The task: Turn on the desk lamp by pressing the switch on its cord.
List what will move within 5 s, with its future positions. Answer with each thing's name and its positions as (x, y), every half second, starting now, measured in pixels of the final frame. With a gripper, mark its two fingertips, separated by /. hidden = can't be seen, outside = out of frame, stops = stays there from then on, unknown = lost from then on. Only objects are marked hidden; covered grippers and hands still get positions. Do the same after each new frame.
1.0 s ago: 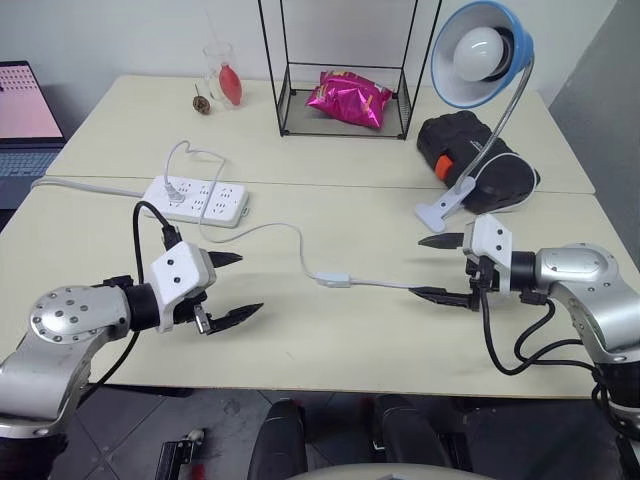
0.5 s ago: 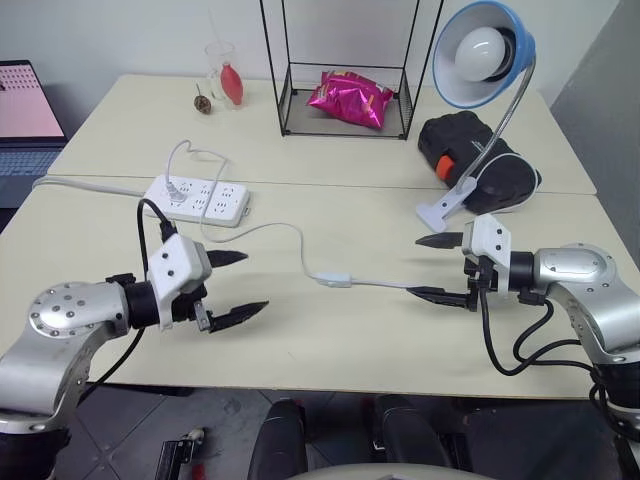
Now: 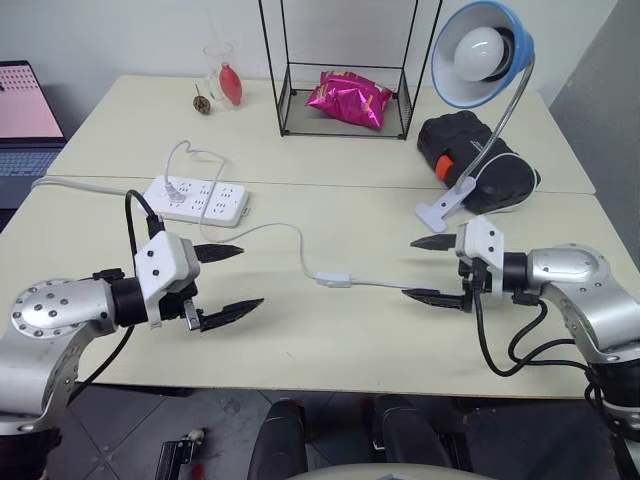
left gripper: (244, 250)/(265, 298) (249, 260)/(265, 309) (252, 267)/(265, 317) (254, 274)/(265, 325) (264, 259)/(277, 309) (306, 241)/(319, 289) (321, 258)/(330, 305) (323, 267)/(329, 301) (329, 279)/(332, 294) (330, 269)/(333, 293) (301, 274)/(307, 306)
right gripper: (410, 244)/(402, 291) (384, 252)/(377, 291) (360, 260)/(356, 292) (340, 270)/(338, 290) (342, 274)/(340, 286) (343, 273)/(341, 287) (342, 276)/(340, 290) (342, 276)/(340, 290) (344, 278)/(342, 293) (342, 275)/(340, 289) (336, 269)/(336, 283)

